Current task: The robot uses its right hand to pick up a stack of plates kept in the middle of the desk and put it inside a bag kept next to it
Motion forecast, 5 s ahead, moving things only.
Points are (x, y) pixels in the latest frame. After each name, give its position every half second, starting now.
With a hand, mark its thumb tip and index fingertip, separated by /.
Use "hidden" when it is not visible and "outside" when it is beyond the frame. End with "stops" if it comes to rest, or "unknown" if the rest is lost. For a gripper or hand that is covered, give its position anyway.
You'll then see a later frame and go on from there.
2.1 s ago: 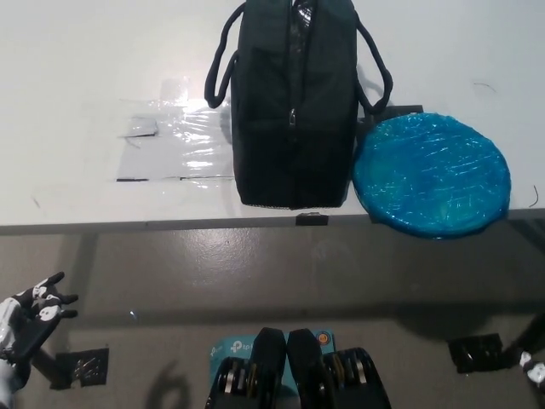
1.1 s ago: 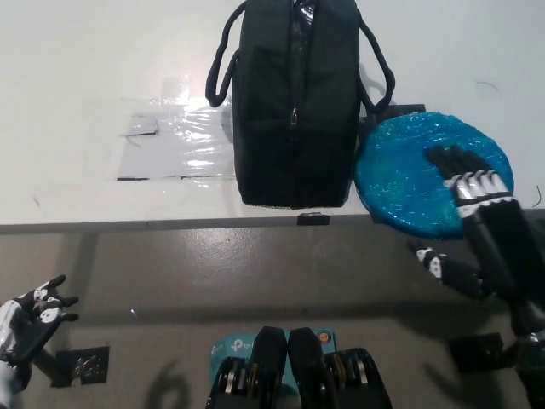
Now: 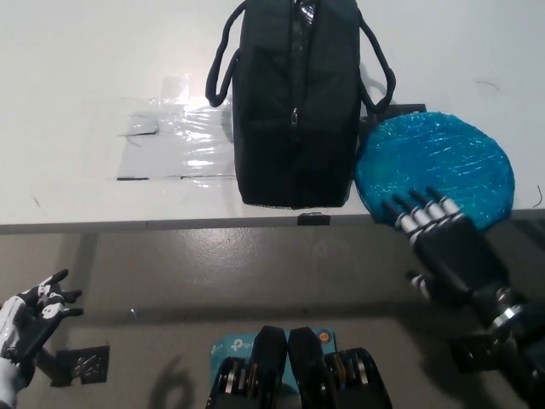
blue wrapped stack of plates: (433, 175) (447, 161) (463, 147) (464, 147) (464, 147) (462, 147) (458, 149) (460, 148) (474, 135) (508, 115) (534, 110)
left robot hand: (82, 312)/(67, 272) (85, 317)/(70, 277) (88, 324)/(73, 282) (90, 325)/(76, 284) (93, 326)/(79, 285) (94, 326)/(83, 289) (95, 328)/(86, 290) (98, 332)/(92, 293) (97, 336)/(91, 298) (98, 336)/(93, 299) (100, 337)/(97, 301)
right robot hand: (408, 273)/(383, 204) (450, 239)/(432, 177) (488, 198)/(481, 141) (476, 206)/(467, 154) (475, 208)/(466, 164) (473, 200)/(462, 154) (450, 197)/(443, 162) (444, 193)/(441, 158) (465, 168)/(470, 137) (506, 122)/(513, 101) (540, 99)/(543, 84)

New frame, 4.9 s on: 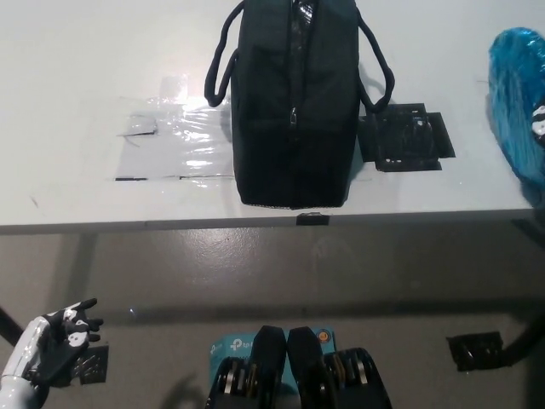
blue wrapped stack of plates: (539, 107) (515, 119) (506, 88) (502, 45) (477, 7) (447, 0) (396, 0) (368, 0) (363, 0) (348, 0) (340, 0)
right robot hand: (540, 99)/(543, 85) (543, 98)/(543, 80) (543, 63)/(543, 45) (542, 17)/(543, 3) (521, 0)/(535, 0) (479, 0)/(497, 0) (412, 0)/(434, 0) (375, 0)/(400, 0) (365, 0)/(392, 0) (341, 0)/(370, 0) (331, 0)/(360, 0)

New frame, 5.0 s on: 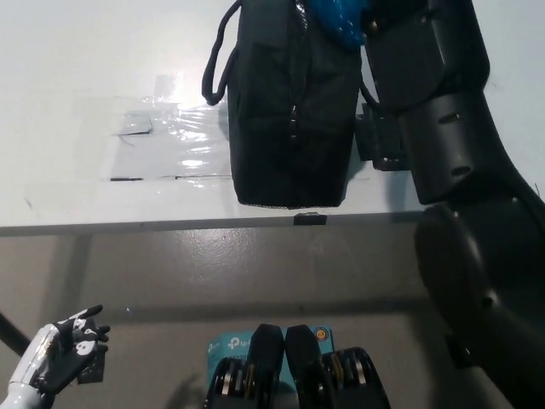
blue wrapped stack of plates: (340, 0) (298, 0) (302, 13) (304, 48) (294, 47) (289, 49) (301, 55) (309, 74) (304, 72) (298, 68) (302, 68)
left robot hand: (107, 338)/(102, 308) (109, 338)/(105, 308) (110, 339)/(105, 308) (113, 341)/(107, 309) (119, 351)/(116, 314) (123, 354)/(121, 316) (129, 357)/(129, 319) (135, 359)/(136, 321) (138, 361)/(138, 322) (138, 372)/(140, 333) (137, 373)/(138, 335)
right robot hand: (331, 0)/(360, 0) (290, 0)/(319, 0) (292, 0)/(324, 0) (294, 1)/(328, 0) (272, 3)/(309, 3) (260, 7)/(298, 5) (280, 5)/(313, 12) (302, 25)/(329, 32) (295, 23)/(322, 30) (284, 20)/(312, 24) (285, 17)/(314, 21)

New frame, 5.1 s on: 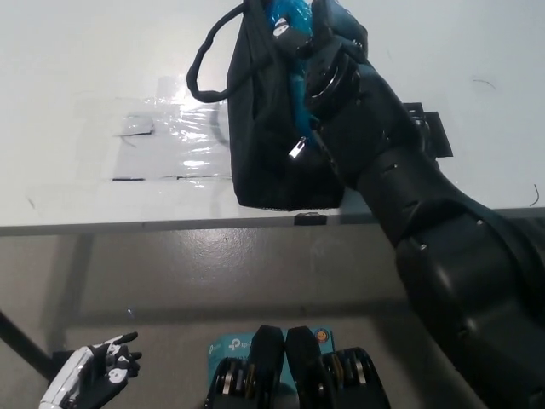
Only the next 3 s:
blue wrapped stack of plates: (302, 68) (312, 66) (315, 65) stops
left robot hand: (137, 373)/(137, 335) (137, 381)/(137, 342) (135, 389)/(135, 349) (133, 393)/(133, 353) stops
right robot hand: (285, 16)/(314, 20) (284, 9)/(322, 9) (300, 2)/(355, 0) (348, 10)/(414, 0) (403, 37)/(481, 0) (441, 196)/(508, 113) (440, 361)/(488, 286)

